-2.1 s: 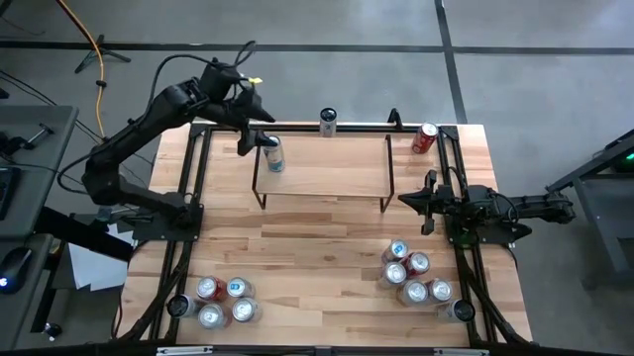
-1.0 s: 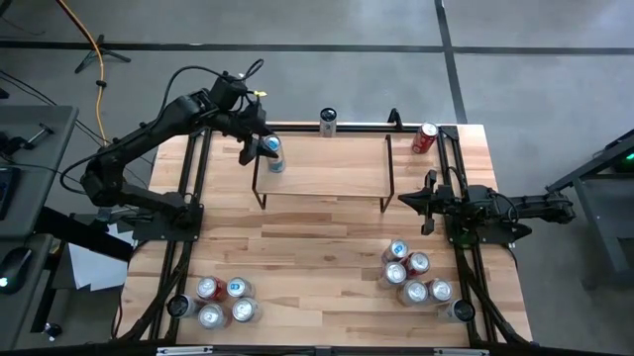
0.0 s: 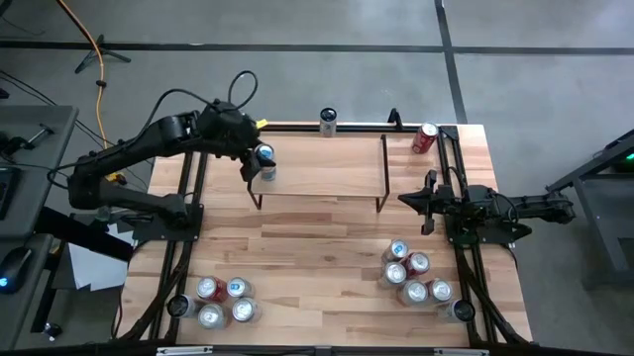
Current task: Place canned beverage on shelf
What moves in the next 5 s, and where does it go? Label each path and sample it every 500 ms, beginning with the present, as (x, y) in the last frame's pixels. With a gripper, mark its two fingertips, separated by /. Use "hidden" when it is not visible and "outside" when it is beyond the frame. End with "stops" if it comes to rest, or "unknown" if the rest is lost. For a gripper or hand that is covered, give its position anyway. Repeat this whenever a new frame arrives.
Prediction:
slim silver and blue can: (266, 163) (262, 166) (257, 174) stops
robot's left gripper: (265, 146)/(270, 155) (258, 150)/(263, 157) (255, 158)/(259, 166) (257, 159)/(261, 168) (256, 158)/(262, 172) (254, 144)/(260, 159) (244, 128)/(248, 146) (238, 133)/(238, 133) (234, 125)/(234, 125) (232, 121)/(232, 121) (235, 133)/(235, 133)
robot's right gripper: (398, 196)/(398, 196) (398, 196)/(398, 196) (398, 196)/(398, 196) (398, 196)/(398, 196) (398, 196)/(398, 196) (398, 196)/(398, 196) (398, 196)/(398, 196) (398, 196)/(398, 196) (402, 190)/(402, 190) (438, 145)/(438, 145) (396, 182)/(405, 176)

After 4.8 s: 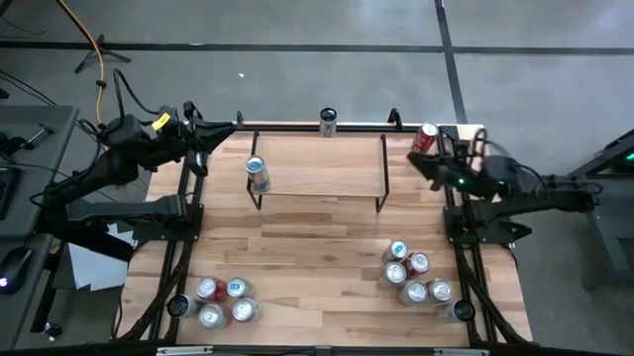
slim silver and blue can: (395, 252) (395, 252) (395, 252) (395, 252) (392, 251) (377, 221) (366, 180) (371, 177) (376, 174) (372, 171) (371, 169)
robot's left gripper: (234, 125)/(234, 126) (235, 133)/(235, 133) (235, 133)/(235, 133) (235, 132)/(235, 132) (235, 132)/(235, 132) (235, 132)/(235, 132) (235, 132)/(235, 132) (233, 130)/(233, 130) (232, 127)/(232, 127) (275, 134)/(275, 134) (329, 142)/(329, 142)
robot's right gripper: (403, 159)/(406, 157) (393, 214)/(411, 211) (392, 244)/(415, 238) (388, 253)/(411, 245) (394, 253)/(408, 248) (385, 218)/(396, 211) (354, 173)/(364, 165) (354, 166)/(365, 158) (387, 170)/(398, 163) (379, 171)/(389, 161) (379, 169)/(388, 160)

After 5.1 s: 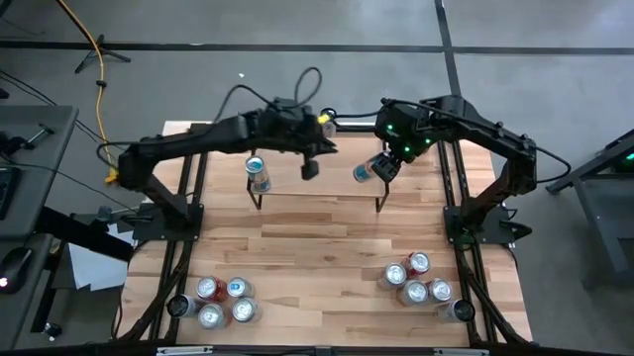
robot's left gripper: (336, 147)/(336, 147) (353, 159)/(353, 159) (359, 170)/(359, 170) (358, 172)/(358, 172) (351, 165)/(351, 165) (329, 128)/(329, 128) (268, 112)/(268, 112) (210, 130)/(210, 130) (220, 135)/(220, 135) (215, 131)/(215, 131) (215, 131)/(215, 131)
robot's right gripper: (379, 168)/(389, 158) (375, 169)/(383, 158) (373, 172)/(381, 159) (367, 170)/(375, 156) (367, 170)/(375, 156) (371, 168)/(378, 153) (374, 165)/(382, 150) (386, 171)/(392, 155) (393, 177)/(402, 163) (371, 197)/(379, 187) (372, 183)/(381, 169)

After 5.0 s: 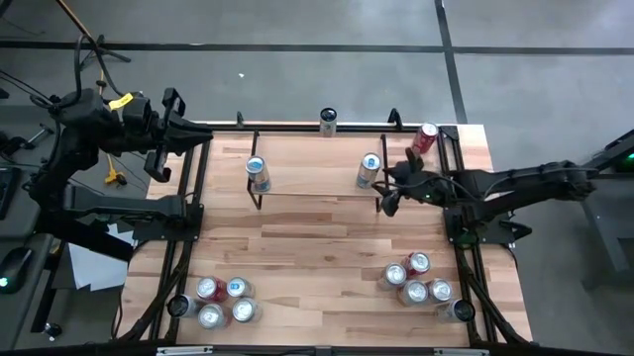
slim silver and blue can: (368, 171) (364, 170) (348, 166) (348, 167) (348, 167) (348, 167) (350, 168) (352, 163) (352, 148) (343, 141) (335, 134)
robot's left gripper: (215, 131)/(215, 131) (214, 130)/(214, 130) (214, 130)/(214, 130) (214, 130)/(214, 130) (214, 130)/(214, 130) (214, 130)/(214, 130) (214, 130)/(214, 130) (210, 125)/(210, 125) (239, 122)/(239, 123) (291, 132)/(292, 145) (332, 132)/(331, 145)
robot's right gripper: (372, 183)/(381, 169) (359, 181)/(368, 167) (352, 173)/(362, 160) (348, 172)/(357, 160) (334, 151)/(345, 140) (329, 163)/(340, 151) (332, 166)/(342, 155) (333, 163)/(340, 154) (336, 137)/(343, 126) (329, 133)/(334, 122) (330, 126)/(331, 114)

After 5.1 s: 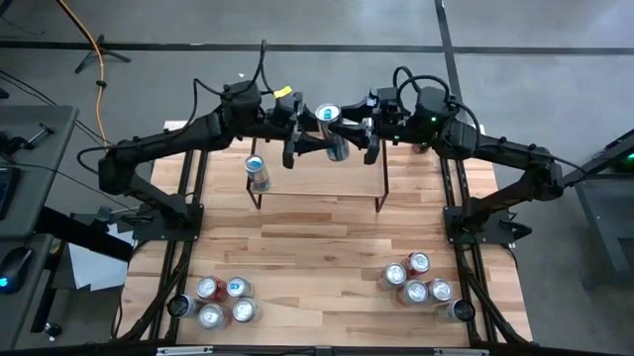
slim silver and blue can: (333, 133) (335, 129) (328, 125) (316, 121) (303, 117) stops
robot's left gripper: (335, 129)/(334, 143) (340, 126)/(339, 134) (311, 99)/(314, 106) (289, 103)/(294, 108) (299, 112)/(303, 118) (302, 114)/(306, 120) (298, 111)/(302, 116) stops
robot's right gripper: (330, 125)/(331, 113) (331, 122)/(332, 107) (344, 113)/(349, 98) (320, 116)/(327, 102) (312, 115)/(317, 98) (308, 115)/(314, 98) (307, 113)/(314, 96) (306, 114)/(318, 90) (302, 122)/(312, 99) (297, 120)/(306, 97) (300, 116)/(306, 102)

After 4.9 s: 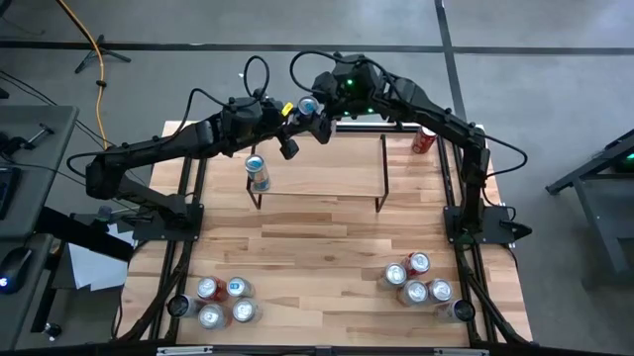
slim silver and blue can: (306, 117) (302, 128) (298, 141) (296, 156) (297, 157) (298, 158) (298, 158) (298, 158) (298, 158) (293, 158) (289, 156)
robot's left gripper: (299, 111)/(304, 118) (279, 102)/(287, 119) (219, 99)/(231, 110) (215, 103)/(226, 112) (216, 100)/(227, 110) (216, 99)/(227, 109) (219, 101)/(229, 112) (218, 117)/(226, 126) stops
robot's right gripper: (300, 116)/(306, 102) (312, 113)/(318, 99) (284, 146)/(289, 132) (291, 157)/(298, 145) (290, 157)/(298, 142) (289, 151)/(295, 134) (324, 167)/(326, 150) (322, 171)/(322, 171) (313, 168)/(313, 168) (307, 167)/(307, 167) (301, 161)/(301, 161)

